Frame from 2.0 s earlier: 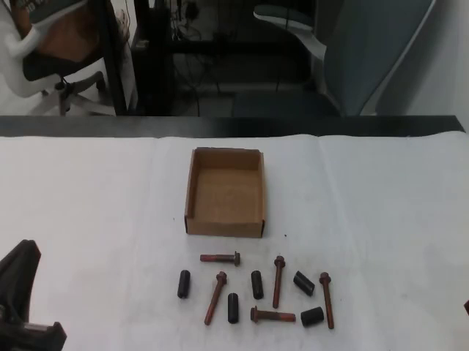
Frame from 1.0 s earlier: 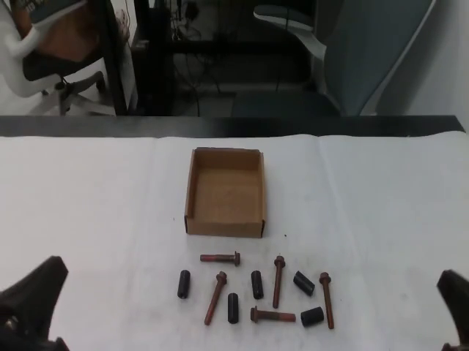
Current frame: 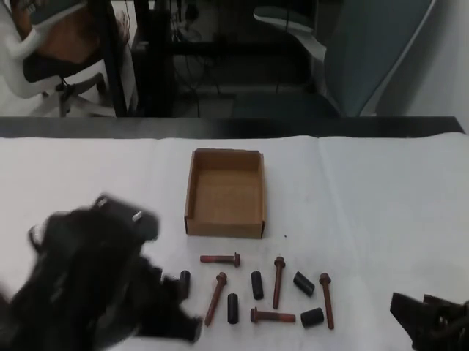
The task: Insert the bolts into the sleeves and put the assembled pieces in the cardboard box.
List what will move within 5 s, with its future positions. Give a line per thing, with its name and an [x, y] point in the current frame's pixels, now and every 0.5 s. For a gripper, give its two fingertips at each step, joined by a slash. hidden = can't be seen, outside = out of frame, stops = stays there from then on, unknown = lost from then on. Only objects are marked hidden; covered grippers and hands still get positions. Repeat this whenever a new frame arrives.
black sleeve: [184, 284] [184, 284] [184, 284] [182, 284] hidden [203, 302] [206, 299] [204, 288] [203, 293] [200, 266] [196, 217]
long rusty bolt: [327, 300] [327, 300] [328, 300] [330, 291] [321, 248] [283, 212] [227, 240] [218, 248] [211, 249] [204, 232] [198, 203]
black sleeve: [304, 283] [304, 283] [297, 289] [293, 291] [293, 291] [293, 291] hidden hidden hidden hidden hidden
left gripper: [155, 272]/[174, 284] [174, 260]/[195, 249] [171, 278]/[192, 273] [177, 285]/[191, 287] [188, 283]/[202, 288] [196, 292]/[212, 307] [200, 285]/[216, 303] [199, 274]/[216, 291] [197, 279]/[214, 297] [194, 252]/[209, 269] [190, 204]/[203, 218]
right gripper: [392, 307]/[396, 295] [334, 228]/[350, 212] [313, 279]/[338, 280] [324, 279]/[336, 280] [315, 233]/[328, 231] [281, 191]/[295, 174] [222, 218]/[238, 195] [213, 229]/[229, 206] [207, 227]/[223, 204] [221, 235]/[241, 212] [248, 251]/[275, 227]

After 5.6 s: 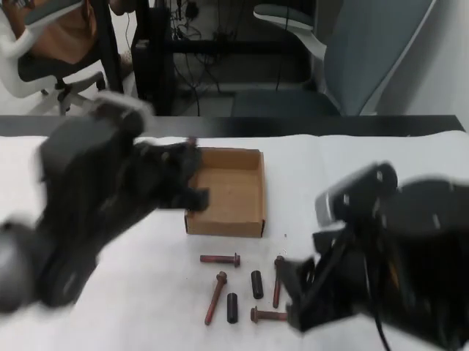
black sleeve: [191, 159] [211, 179] [227, 195] [228, 195] hidden hidden hidden hidden [228, 195] hidden hidden
long rusty bolt: [191, 168] [211, 183] [227, 195] [228, 195] hidden hidden hidden hidden [228, 195] hidden hidden
black sleeve: hidden hidden [293, 291] [295, 289] hidden [365, 209] [377, 200] [371, 202] [336, 218] [280, 244] [273, 256]
long rusty bolt: [278, 282] [280, 283] [280, 283] [275, 281] [274, 280] [274, 280] [274, 281] [274, 262] [271, 170] [251, 194] [261, 212]
left gripper: [185, 147]/[196, 157] [197, 149]/[214, 151] [207, 152]/[229, 149] [207, 164]/[229, 160] [228, 211]/[252, 201] [267, 251]/[289, 245] [264, 262]/[280, 266] [266, 239]/[276, 241] [263, 137]/[275, 142] [241, 141]/[259, 157] [255, 155]/[271, 173]
right gripper: [280, 269]/[317, 245] [282, 280]/[310, 265] [285, 289]/[305, 282] [288, 291]/[303, 285] [316, 258]/[329, 252] [361, 216]/[374, 202] [373, 208]/[386, 192] [367, 211]/[381, 196] [332, 233]/[347, 218] [276, 265]/[286, 245] [269, 276]/[280, 255]

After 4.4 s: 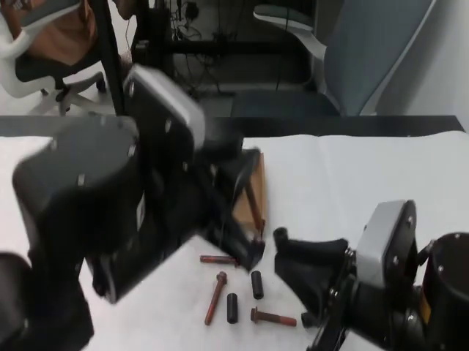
black sleeve: [282, 241] [273, 257] [271, 254] [273, 219] [278, 171] [257, 128] [240, 168] hidden hidden [241, 205] [241, 205]
long rusty bolt: [249, 190] [261, 211] [262, 215] [273, 229] [281, 182] [259, 135] [241, 173] hidden hidden [241, 204] [241, 204]
left gripper: [237, 137]/[256, 154] [255, 154]/[270, 172] [256, 162]/[272, 178] [260, 178]/[299, 230] [214, 237]/[256, 273] [236, 285]/[262, 279] [245, 284]/[269, 274] [248, 287]/[265, 284] [248, 284]/[261, 286] [225, 246]/[238, 249] [162, 252]/[179, 258]
right gripper: [278, 262]/[288, 243] [270, 277]/[280, 256] [267, 273]/[278, 253] [268, 233]/[281, 214] [273, 184]/[287, 170] [252, 135]/[265, 122] [235, 173]/[246, 162] [237, 139]/[257, 118] outside [311, 186]/[333, 172] [272, 322]/[283, 306]

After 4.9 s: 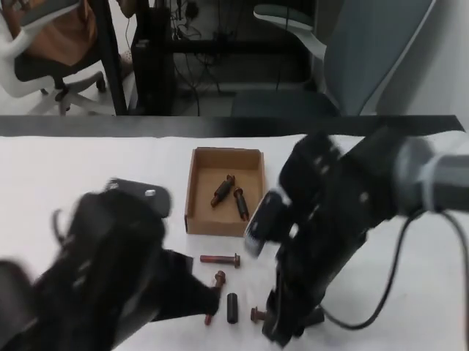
black sleeve: hidden [148, 257] [159, 263] [171, 264] [183, 266] [196, 268] [197, 268] [191, 260] [189, 256] stops
thick rusty bolt: [273, 318] [273, 318] [270, 307] [242, 281] [214, 255] [186, 229] [195, 211] [197, 210] [195, 198] [194, 198] [191, 199]
left gripper: [167, 254]/[185, 260] [140, 246]/[158, 251] [149, 252]/[167, 259] [162, 254]/[180, 263] [174, 255]/[193, 268] [187, 257]/[207, 273] [190, 254]/[207, 271] [185, 246]/[203, 263] [183, 241]/[201, 258] stops
right gripper: [273, 322]/[286, 304] [268, 322]/[272, 311] [259, 306]/[266, 296] [231, 276]/[242, 264] [203, 247]/[217, 232] [175, 218]/[193, 200] [184, 200]/[201, 184] [185, 199]/[203, 182] [184, 186]/[202, 171] stops

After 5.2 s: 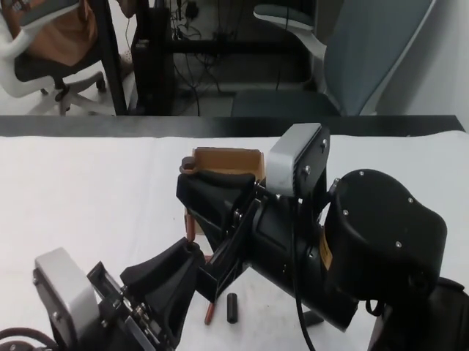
black sleeve: hidden hidden hidden [241, 205] [241, 205] [251, 203] [246, 202] [241, 202] stops
long rusty bolt: hidden hidden hidden [241, 204] [241, 204] [251, 203] [246, 202] [241, 202] stops
black sleeve: [191, 255] [178, 235] [168, 220] [208, 198] [218, 162] [226, 203] [221, 201] hidden hidden hidden hidden
thick rusty bolt: [190, 199] [179, 211] [169, 233] [208, 206] [218, 168] [226, 203] [220, 202] hidden hidden hidden hidden
wide black sleeve: [312, 317] hidden [312, 317] hidden [312, 317] [312, 317] [318, 307] [332, 269] [334, 255] [334, 253] [310, 267]
long rusty bolt: [215, 298] [215, 298] [215, 298] [215, 298] [215, 298] [215, 298] [215, 298] [215, 298] [215, 298] [215, 298] [216, 270]
black sleeve: [233, 308] [233, 308] [233, 308] [233, 308] [233, 308] [233, 308] [233, 308] [233, 308] [237, 308] [251, 308] hidden
left gripper: [184, 241]/[202, 257] [171, 224]/[189, 241] [160, 209]/[177, 224] [200, 190]/[216, 199] [212, 155]/[224, 161] [215, 162]/[240, 156] [201, 186]/[228, 178] [200, 241]/[233, 251] [204, 272]/[234, 287] [213, 284]/[231, 292] [214, 250]/[229, 259]
right gripper: [180, 185]/[199, 173] [169, 203]/[188, 187] [168, 219]/[213, 196] [285, 310]/[321, 284] [343, 323]/[350, 292] [326, 329]/[328, 301] [323, 319]/[325, 296] [332, 280]/[334, 260] [334, 266]/[337, 245] [334, 265]/[337, 243] [309, 280]/[314, 258]

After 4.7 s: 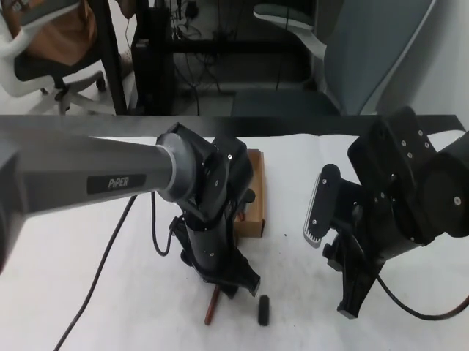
wide black sleeve: [333, 253] [294, 277] [256, 295] [231, 290] [234, 287] [243, 277] [247, 270] [242, 241] [237, 212] hidden hidden
long rusty bolt: [215, 298] [217, 252] [217, 218] [216, 236] [230, 254] [240, 269] [248, 276] [243, 245] [237, 214] hidden hidden
black sleeve: [264, 310] hidden hidden hidden hidden hidden hidden hidden [274, 312] hidden hidden
left gripper: [216, 286]/[230, 292] [213, 226]/[228, 237] [208, 182]/[224, 197] [204, 198]/[222, 214] [217, 214]/[237, 228] [227, 230]/[246, 255] [222, 236]/[259, 286] [208, 256]/[243, 302] [195, 277]/[228, 318] [206, 291]/[236, 322] [234, 300]/[258, 319]
right gripper: [333, 265]/[336, 243] [292, 290]/[300, 268] [252, 310]/[264, 287] [227, 305]/[239, 282] [229, 301]/[242, 277] [236, 291]/[249, 269] [241, 280]/[255, 259] [234, 248]/[250, 232] [227, 217]/[245, 205] [256, 190]/[272, 173] [310, 167]/[322, 139]

